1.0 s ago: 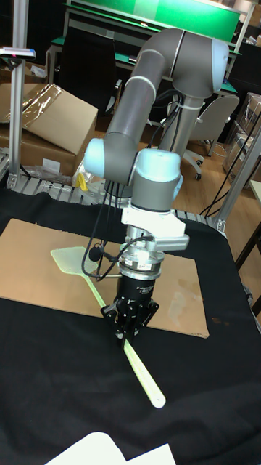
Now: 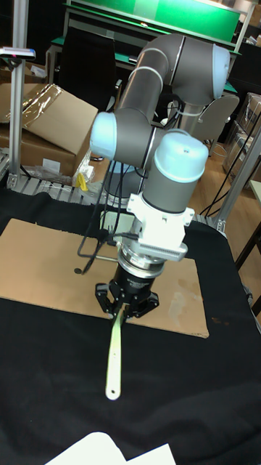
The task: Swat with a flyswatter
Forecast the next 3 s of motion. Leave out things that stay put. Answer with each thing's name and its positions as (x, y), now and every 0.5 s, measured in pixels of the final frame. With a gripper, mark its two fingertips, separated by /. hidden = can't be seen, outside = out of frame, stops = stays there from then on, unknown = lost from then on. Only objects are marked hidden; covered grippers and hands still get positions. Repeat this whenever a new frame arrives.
light green flyswatter: (116, 302) (110, 296) (102, 291) (99, 292) (98, 295) stops
black robot gripper: (113, 328)/(121, 330) (104, 323)/(113, 325) (95, 318)/(103, 320) (91, 319)/(99, 321) (90, 322)/(99, 324) stops

